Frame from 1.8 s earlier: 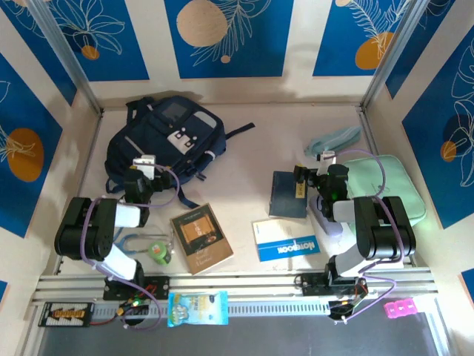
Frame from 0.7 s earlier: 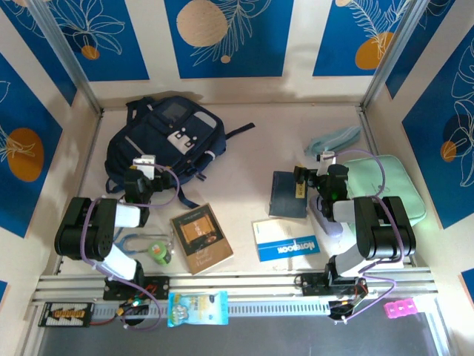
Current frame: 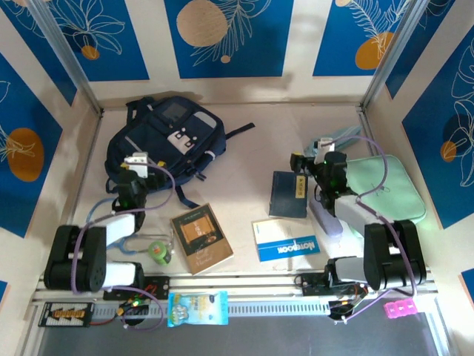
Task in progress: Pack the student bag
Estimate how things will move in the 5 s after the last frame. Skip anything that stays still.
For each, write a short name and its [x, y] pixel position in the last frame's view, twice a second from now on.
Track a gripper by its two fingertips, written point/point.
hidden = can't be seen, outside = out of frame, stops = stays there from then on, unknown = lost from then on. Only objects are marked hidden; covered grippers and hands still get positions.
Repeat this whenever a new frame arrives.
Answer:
navy blue backpack: [166, 145] [166, 145] [166, 145] [170, 144] [173, 144] [206, 140] [225, 142] [228, 143] stops
robot's left gripper: [132, 164]/[159, 164] [124, 150]/[150, 142] [123, 166]/[147, 155] [130, 174]/[153, 163] [130, 175]/[153, 164] [139, 181]/[161, 169] [146, 176]/[167, 165] [186, 185]/[205, 173] [200, 185]/[217, 175] [213, 190]/[230, 183] [202, 177]/[220, 170]
robot's right gripper: [298, 154]/[323, 154] [256, 140]/[277, 148] [203, 158]/[220, 169] [205, 159]/[212, 165] [210, 154]/[210, 154] [246, 132]/[246, 132] [270, 139]/[279, 147] [264, 158]/[273, 167] [266, 159]/[272, 164] [266, 159]/[266, 160] [262, 166]/[263, 166]

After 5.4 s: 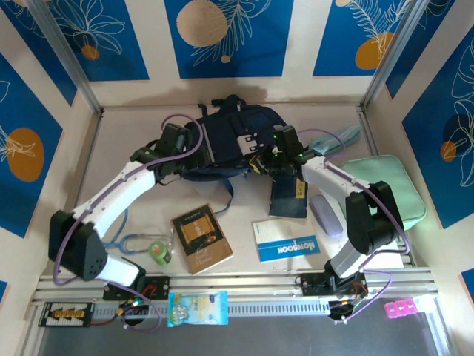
robot's left gripper: [179, 163]/[203, 158] [222, 176]/[237, 178] [233, 175]/[239, 176] [235, 167]/[240, 167] [232, 159]/[236, 159] [232, 158]/[234, 158] [228, 161]/[228, 161] [214, 165]/[216, 165] [212, 167]/[219, 167] [216, 167]/[219, 167] [211, 165]/[212, 165]
robot's right gripper: [252, 165]/[253, 165] [248, 160]/[249, 161] [248, 160]/[249, 160] [247, 153]/[247, 154] [246, 147]/[246, 148] stops

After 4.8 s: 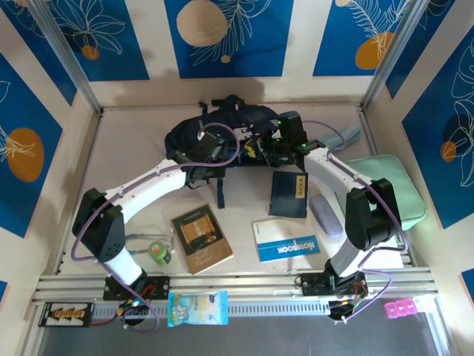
navy blue backpack: [224, 137] [224, 138] [225, 139] [228, 139] [234, 139] [232, 138] stops
robot's left gripper: [214, 166]/[215, 166] [201, 167]/[202, 167] [200, 168]/[201, 168] [197, 168]/[197, 168] [185, 176]/[185, 176] [197, 174]/[212, 174] [199, 171]/[217, 169] [198, 167]/[215, 164] [208, 164]/[221, 161] [210, 168]/[218, 168] [210, 172]/[216, 172]
robot's right gripper: [247, 148]/[247, 148] [247, 149]/[248, 149] [247, 149]/[248, 150] [249, 150]/[250, 151] [257, 152]/[258, 152] [253, 148]/[254, 149] stops

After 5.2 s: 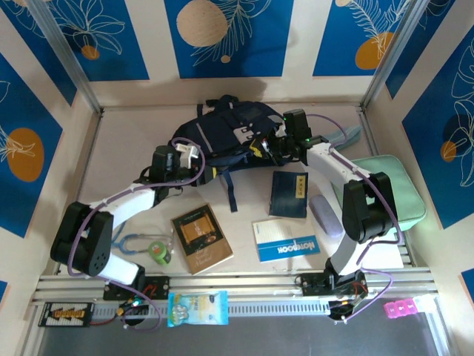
navy blue backpack: [228, 139] [228, 139] [227, 139] [227, 139] [229, 139] [229, 138] [238, 140] [239, 140] [236, 138] [233, 137] [220, 147]
robot's left gripper: [210, 172]/[216, 172] [206, 176]/[213, 177] [212, 174]/[215, 174] [212, 174]/[213, 174] [199, 180]/[199, 180] [201, 177]/[201, 177] [229, 176]/[229, 176] [234, 181]/[234, 181] [221, 182]/[221, 182] [210, 173]/[210, 173] [217, 178]/[217, 178]
robot's right gripper: [251, 148]/[251, 149] [250, 146]/[251, 146] [250, 146]/[250, 146] [251, 146]/[252, 147] [257, 150]/[257, 150] [260, 138]/[263, 142] [282, 137]/[291, 152] [255, 161]/[264, 176] [259, 169]/[260, 171] [253, 154]/[254, 156] [249, 149]/[251, 151]

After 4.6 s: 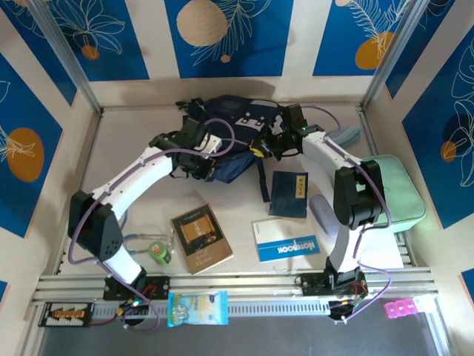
navy blue backpack: [232, 136] [217, 149] [221, 150] [221, 150] [221, 149] [223, 149] [226, 149] stops
dark blue notebook with yellow label: [289, 194] [289, 194] [289, 194] [289, 194] [289, 194] [289, 194] [292, 194] [306, 193] stops
robot's left gripper: [209, 171]/[209, 171] [225, 181]/[225, 181] [243, 183]/[243, 183] [244, 183]/[244, 183] [235, 187]/[235, 187] [206, 191]/[206, 191] [204, 189]/[204, 189] [232, 188]/[232, 188] [232, 191]/[232, 191] [229, 193]/[229, 193] [213, 190]/[213, 190]
robot's right gripper: [250, 150]/[252, 151] [254, 150]/[256, 151] [271, 149]/[281, 161] [253, 164]/[260, 173] [263, 169]/[264, 170] [269, 165]/[270, 166] [271, 155]/[279, 166] [259, 166]/[273, 182] [253, 177]/[268, 194] [257, 185]/[265, 194] [262, 184]/[263, 185]

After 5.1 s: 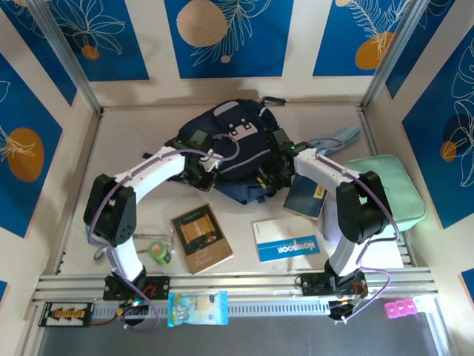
navy blue backpack: [229, 149] [229, 149] [225, 146] [218, 142] stops
brown book: [201, 239] [201, 239] [201, 239] [201, 239] [201, 239] [201, 239] [205, 238] [209, 237] [210, 237] [211, 236] [215, 236]
robot's left gripper: [207, 188]/[207, 188] [190, 180]/[190, 180] [180, 168]/[188, 170] [153, 167]/[176, 166] [150, 177]/[176, 172] [153, 181]/[178, 176] [160, 185]/[184, 179] [175, 205]/[196, 197] [183, 225]/[199, 219] [186, 228]/[202, 222] [190, 226]/[203, 221]
robot's right gripper: [263, 182]/[264, 184] [264, 179]/[265, 181] [251, 176]/[253, 179] [215, 162]/[225, 170] [209, 198]/[228, 196] [209, 220]/[226, 215] [236, 218]/[252, 216] [228, 217]/[243, 217] [226, 223]/[237, 223] stops

